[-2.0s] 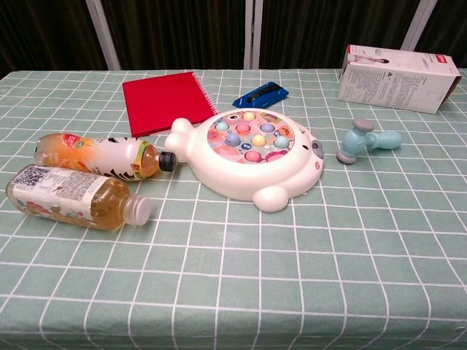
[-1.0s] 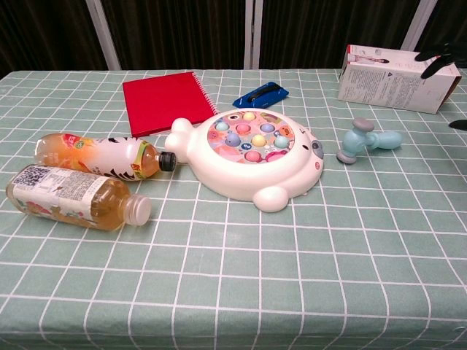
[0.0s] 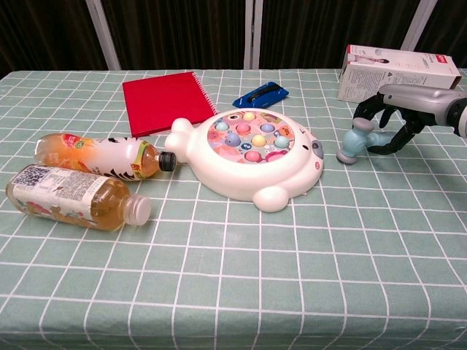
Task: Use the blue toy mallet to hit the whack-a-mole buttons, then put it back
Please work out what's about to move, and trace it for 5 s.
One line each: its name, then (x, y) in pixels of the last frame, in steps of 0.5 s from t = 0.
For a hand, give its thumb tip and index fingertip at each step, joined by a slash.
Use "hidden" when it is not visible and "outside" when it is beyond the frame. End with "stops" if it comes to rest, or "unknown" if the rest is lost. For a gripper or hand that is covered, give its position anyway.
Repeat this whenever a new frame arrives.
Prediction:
blue toy mallet: (368, 141) (368, 141) (368, 140) (372, 130) (377, 111) (330, 109) (306, 115) (296, 109) (282, 126) (289, 109) (276, 104)
five-fingered robot hand: (368, 149)/(363, 125) (365, 147)/(362, 127) (365, 146)/(366, 131) (367, 136)/(369, 123) (371, 118)/(373, 103) (324, 117)/(321, 101) (299, 122)/(296, 107) (290, 118)/(287, 102) (276, 134)/(273, 119) (282, 117)/(279, 102) (269, 114)/(267, 98)

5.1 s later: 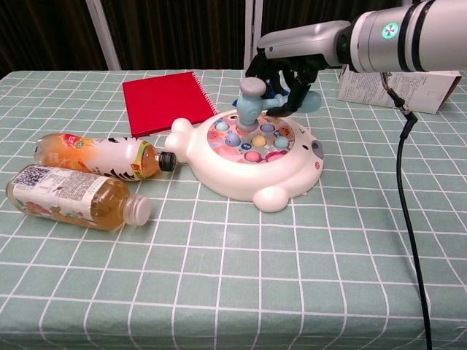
blue toy mallet: (274, 104) (261, 108) (251, 102) (254, 106) (264, 107) (279, 93) (287, 107) (277, 85) (275, 90) (321, 96) (375, 124)
five-fingered robot hand: (266, 113)/(264, 98) (254, 116)/(252, 101) (244, 111)/(242, 96) (247, 114)/(245, 100) (257, 116)/(255, 100) (272, 101)/(270, 86) (280, 115)/(277, 100) (269, 93)/(268, 79) (266, 98)/(267, 83) (311, 104)/(313, 88) (367, 132)/(367, 115)

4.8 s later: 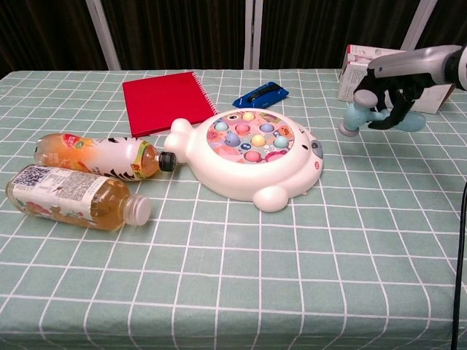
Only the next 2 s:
blue toy mallet: (378, 117) (370, 134) (367, 143) stops
five-fingered robot hand: (369, 125)/(371, 109) (365, 142)/(362, 125) (365, 151)/(355, 133) (380, 146)/(360, 122) (424, 111)/(402, 71)

